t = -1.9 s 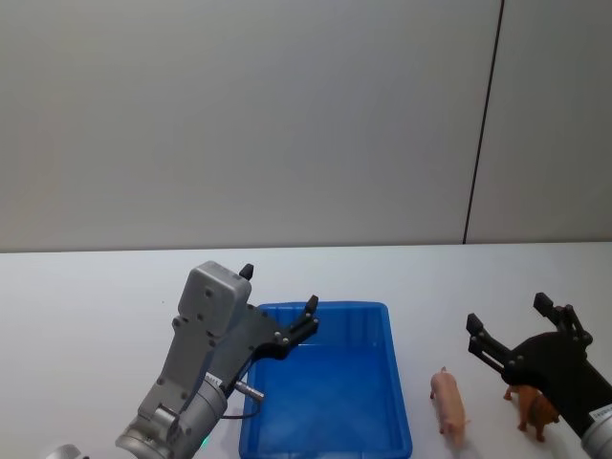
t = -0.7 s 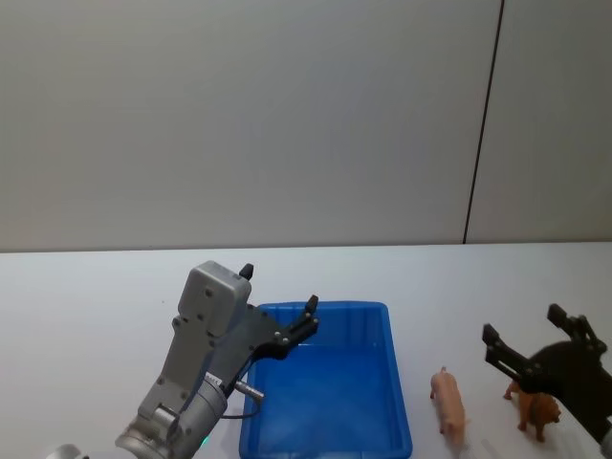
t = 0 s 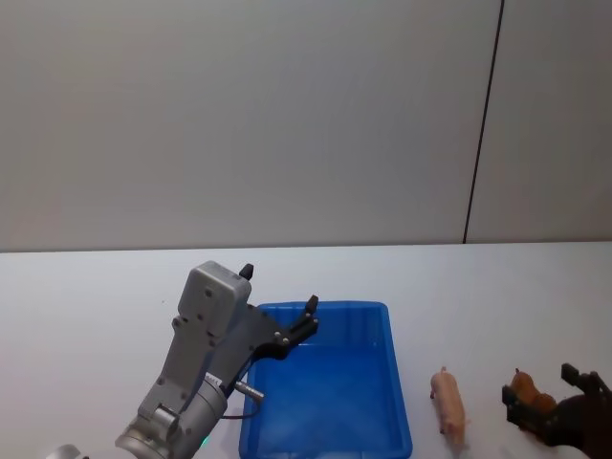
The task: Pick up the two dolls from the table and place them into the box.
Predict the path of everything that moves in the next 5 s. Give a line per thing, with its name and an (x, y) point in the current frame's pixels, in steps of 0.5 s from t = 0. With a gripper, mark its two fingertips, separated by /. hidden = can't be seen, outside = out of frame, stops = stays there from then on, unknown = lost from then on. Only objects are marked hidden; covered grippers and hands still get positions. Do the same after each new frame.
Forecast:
brown toy lion: (533, 404) (533, 404) (534, 403) (499, 353) (435, 318) (355, 367) (318, 407) (310, 408) (304, 408) stops
robot's right gripper: (505, 393)/(561, 370) (511, 408)/(559, 391) (526, 401)/(550, 394) (503, 358)/(524, 349) (430, 313)/(451, 302) (365, 320)/(390, 306) (349, 332)/(394, 306) (396, 345)/(445, 320) (426, 378)/(477, 355) (432, 406)/(482, 384) (436, 412)/(467, 400)

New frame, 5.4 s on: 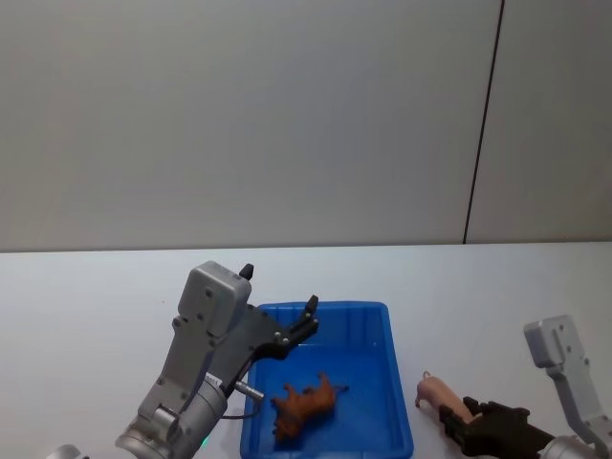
brown toy lion: (304, 408) (304, 408) (304, 408) (296, 414) stops
pink toy pig: (447, 404) (434, 357) (412, 316) (364, 380) (354, 395) stops
robot's left gripper: (248, 269)/(310, 299) (248, 269)/(310, 299) (248, 269)/(310, 299) (248, 269)/(310, 299) (248, 269)/(310, 299) (248, 269)/(310, 299) (238, 268)/(300, 299) (187, 297)/(250, 321) (156, 355)/(218, 373) (152, 392)/(212, 409) (159, 405)/(211, 422)
robot's right gripper: (443, 412)/(462, 405) (443, 379)/(462, 371) (408, 326)/(427, 317) (351, 337)/(380, 322) (340, 347)/(388, 320) (394, 341)/(442, 312) (432, 337)/(481, 307) (443, 337)/(493, 306) (446, 336)/(496, 305) stops

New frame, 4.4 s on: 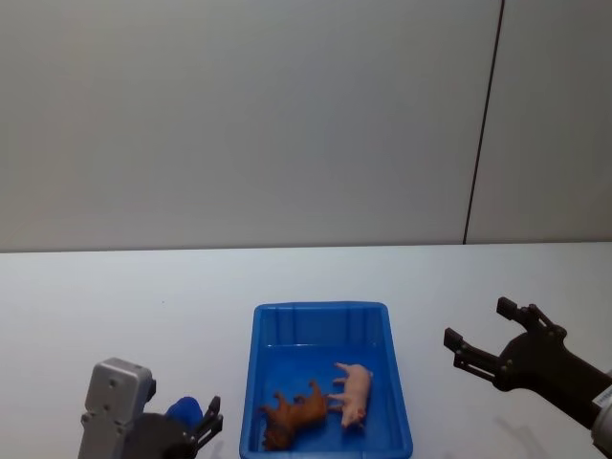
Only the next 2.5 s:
small blue toy: (184, 419) (181, 410) (178, 402) (190, 373) (244, 354) (293, 380)
robot's left gripper: (151, 385)/(212, 402) (157, 404)/(213, 422) (166, 402)/(197, 412) (171, 357)/(194, 366) (237, 309)/(260, 320) (309, 296)/(357, 325)

